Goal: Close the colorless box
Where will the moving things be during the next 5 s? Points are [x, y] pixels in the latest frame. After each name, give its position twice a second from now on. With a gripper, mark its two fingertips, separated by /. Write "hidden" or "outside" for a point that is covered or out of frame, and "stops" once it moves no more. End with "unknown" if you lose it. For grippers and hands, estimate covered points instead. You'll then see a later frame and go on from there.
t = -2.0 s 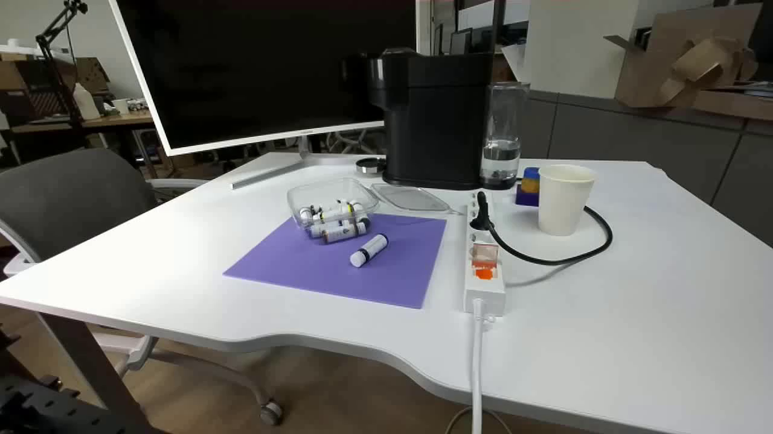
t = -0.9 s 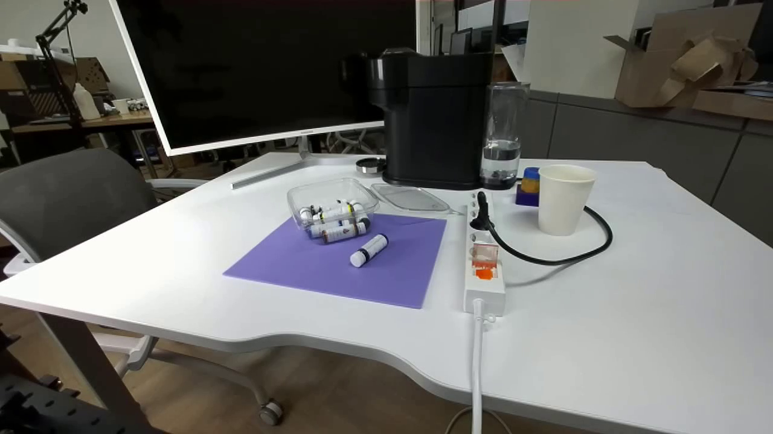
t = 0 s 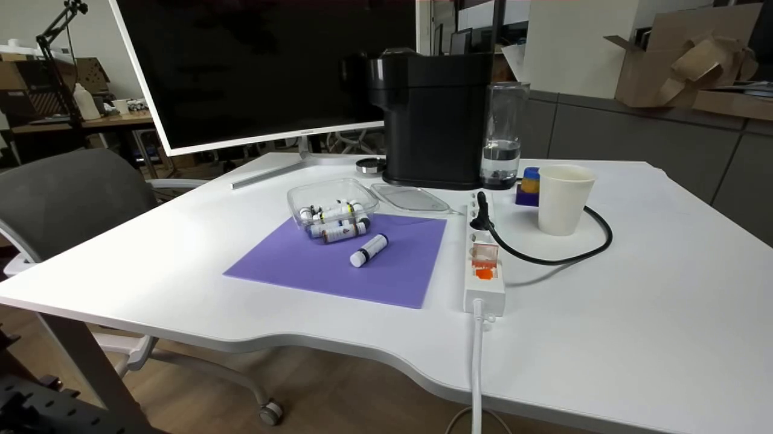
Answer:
gripper: outside/[382, 7] [444, 65]/[385, 53] [460, 77]/[407, 64] [480, 136]/[439, 117] [456, 163]/[424, 145] [434, 174]/[405, 155] [436, 189]/[409, 168] [423, 208]/[403, 183] [413, 212]/[397, 183] [412, 219]/[399, 188] [420, 228]/[406, 196]

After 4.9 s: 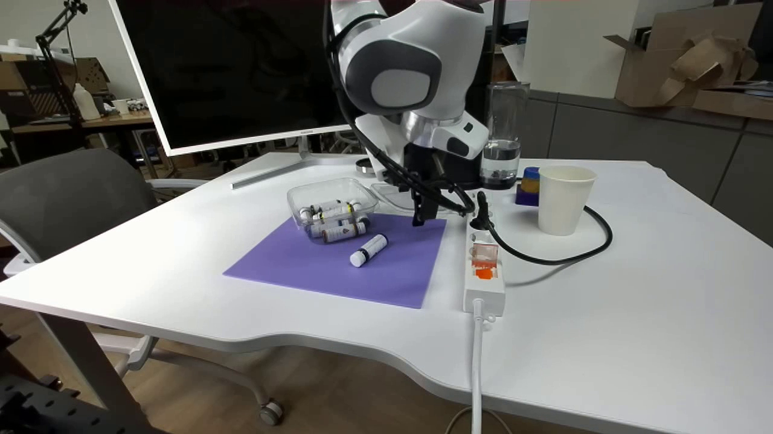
clear plastic box with hinged lid: [356, 206] [356, 206] [356, 206] [356, 205] [355, 203] [350, 201] [344, 199] [338, 199] [336, 199] [339, 200] [346, 202]
gripper: [419, 226]/[405, 195] [427, 231]/[411, 200] [428, 227]/[410, 196] [426, 221]/[402, 192] [420, 213]/[395, 185] [420, 203]/[389, 179] [411, 190]/[373, 176] [397, 176]/[355, 176] [383, 183]/[338, 196] [379, 183]/[339, 209] [403, 172]/[360, 195]

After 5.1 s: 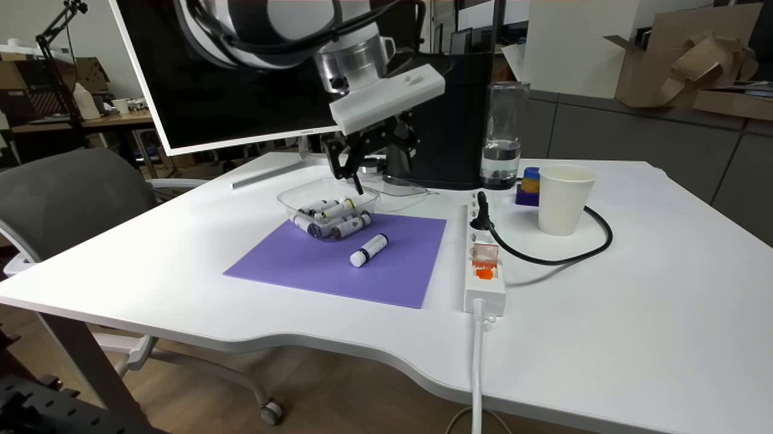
gripper: [408, 170]/[363, 191] [427, 158]/[378, 160] [424, 160]/[379, 154] [424, 162]/[383, 148] [433, 176]/[400, 153] [414, 183]/[386, 156] [405, 200]/[377, 173] [402, 209]/[372, 183] [408, 210]/[378, 184] [420, 208]/[389, 183] [412, 205]/[382, 181]

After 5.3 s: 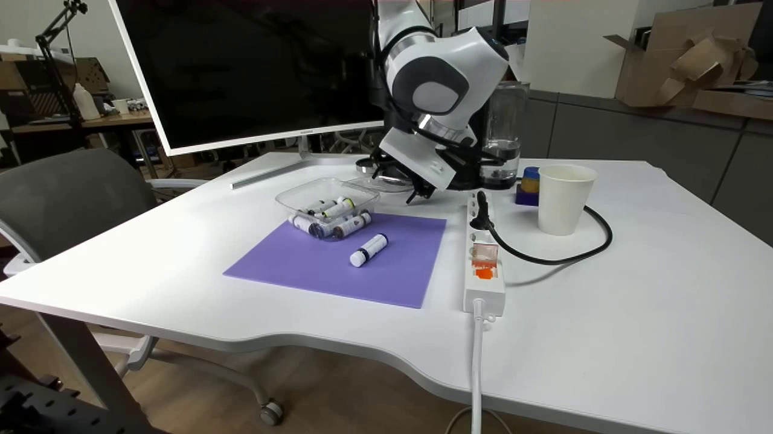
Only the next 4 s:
clear plastic box with hinged lid: [342, 203] [335, 203] [324, 199] [320, 180] [312, 186] [304, 190] [297, 196] [296, 206] [296, 216]
gripper: [409, 204]/[377, 182] [401, 197]/[367, 184] [381, 177]/[348, 171] [350, 166]/[318, 161] [339, 181]/[309, 174] [339, 188]/[309, 183] [344, 192]/[313, 192] [347, 185]/[319, 190] [335, 179]/[306, 186]

